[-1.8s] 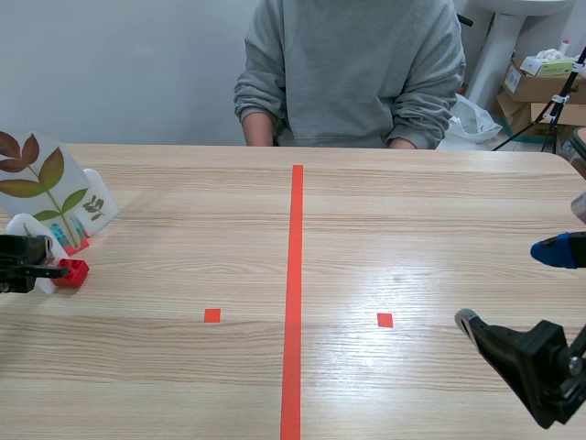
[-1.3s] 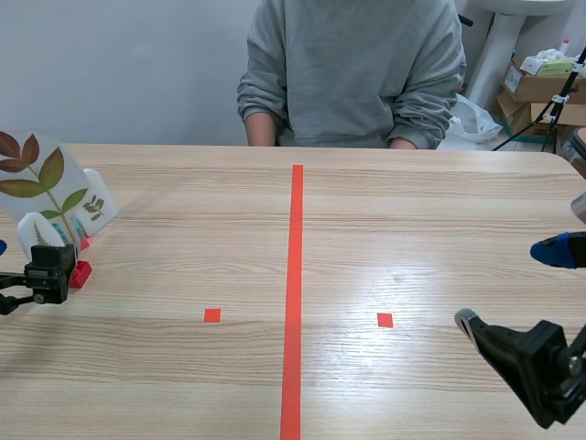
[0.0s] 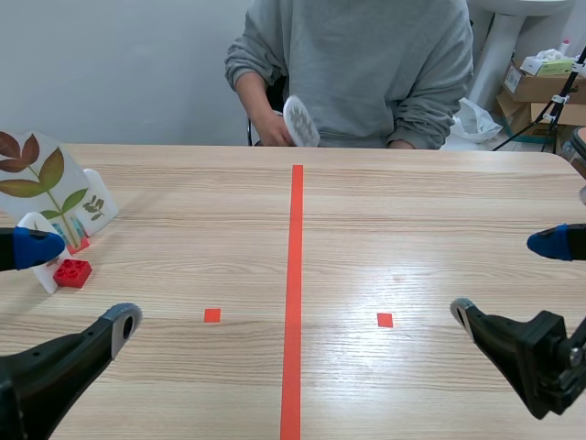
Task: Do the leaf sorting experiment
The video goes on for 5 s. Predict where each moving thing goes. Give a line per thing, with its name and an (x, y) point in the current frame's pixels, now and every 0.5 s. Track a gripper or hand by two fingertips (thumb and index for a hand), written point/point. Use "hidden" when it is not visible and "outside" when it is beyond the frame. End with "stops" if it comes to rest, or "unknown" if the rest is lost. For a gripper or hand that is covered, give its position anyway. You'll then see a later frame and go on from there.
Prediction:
white arched plaque with grey branching leaf: (301, 126) (290, 195) (293, 223) stops
human hand on the left: (295, 134)/(287, 147) (291, 216)/(262, 229) (287, 176)/(223, 202) outside outside outside outside outside outside outside outside
robot's left gripper: (68, 249)/(134, 305) (69, 267)/(135, 314) (64, 266)/(132, 310) (64, 266)/(132, 310) (64, 267)/(132, 311) (64, 267)/(132, 311) (64, 267)/(132, 311) (64, 267)/(132, 311) (65, 272)/(132, 316) (154, 259)/(202, 295) (231, 216)/(269, 246)
robot's right gripper: (460, 308)/(528, 248) (450, 315)/(513, 251) stops

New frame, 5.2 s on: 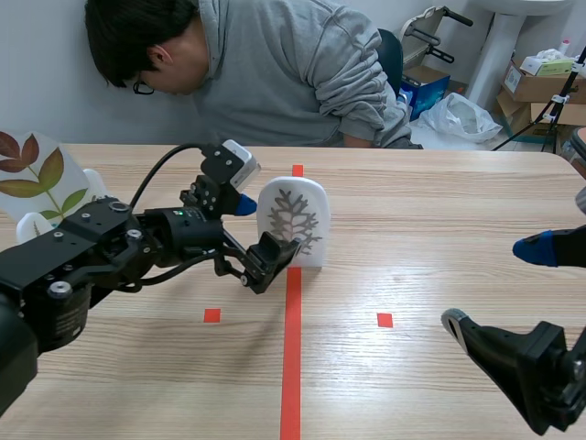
white arched plaque with grey branching leaf: (293, 223) (293, 223) (294, 225) (267, 232) (234, 240) (151, 284) (76, 259) (49, 255) (40, 251) (32, 246) (26, 243)
white fern plaque with red brick base: (49, 254) (49, 254) (49, 254) (49, 254) (49, 254) (49, 254) (43, 254) (20, 254) hidden hidden hidden
large card with red and green leaves: (42, 193) (42, 193) (42, 193) (42, 193) (42, 193) (42, 193) (42, 194) (39, 195) (36, 197) (33, 198) (30, 199)
robot's left gripper: (260, 210)/(299, 241) (284, 210)/(326, 240) (295, 221)/(302, 226) (300, 223)/(300, 224) (269, 240)/(270, 241) (153, 272)/(154, 272) (80, 249)/(81, 249) (56, 245)/(57, 245) (32, 234)/(32, 234) (17, 239)/(42, 238) outside/(12, 287)

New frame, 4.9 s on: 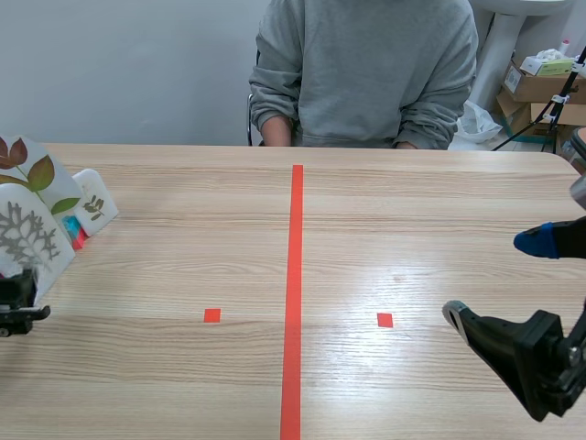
human hand on the left: outside (328, 144)/(314, 151) (321, 150)/(308, 159) (320, 206)/(293, 203) (320, 261)/(279, 247) outside outside outside outside outside outside
robot's left gripper: outside/(33, 267) outside/(26, 357) (75, 239)/(136, 272) (152, 241)/(217, 273) (153, 258)/(217, 292) stops
robot's right gripper: (452, 310)/(515, 247) (452, 312)/(515, 248) (452, 311)/(515, 248) (445, 324)/(502, 254) (444, 324)/(500, 254) (444, 324)/(500, 254) (444, 324)/(500, 254) (445, 326)/(501, 255) (445, 326)/(501, 255) (445, 326)/(501, 255) (456, 333)/(510, 261)

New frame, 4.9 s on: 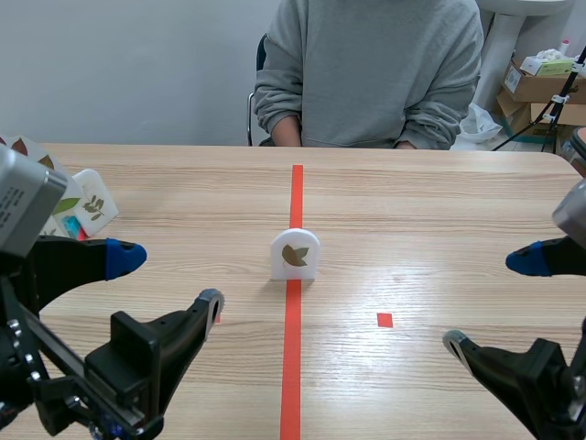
small white plaque with olive lobed leaf: (295, 255) (295, 255) (295, 255) (295, 255) (292, 258) (292, 265) (334, 253) (439, 212) (498, 193) (488, 208) (485, 221)
robot's right gripper: (453, 341)/(507, 268) (442, 247)/(493, 199) (334, 257)/(370, 210) (286, 284)/(321, 238) (273, 284)/(292, 255) (278, 271)/(283, 263) (332, 246)/(334, 243) (487, 170)/(491, 169) (499, 191)/(503, 191) (482, 199)/(486, 199) (472, 210)/(485, 209)

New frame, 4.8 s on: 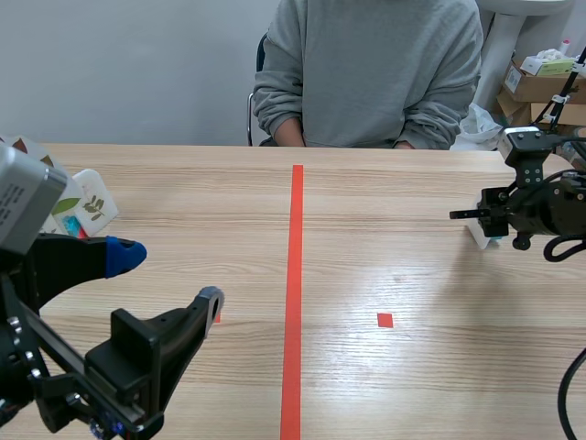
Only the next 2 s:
robot's right gripper: (478, 209)/(484, 209) (455, 210)/(506, 209) (456, 223)/(513, 220) (459, 233)/(521, 211) (444, 285)/(507, 229)

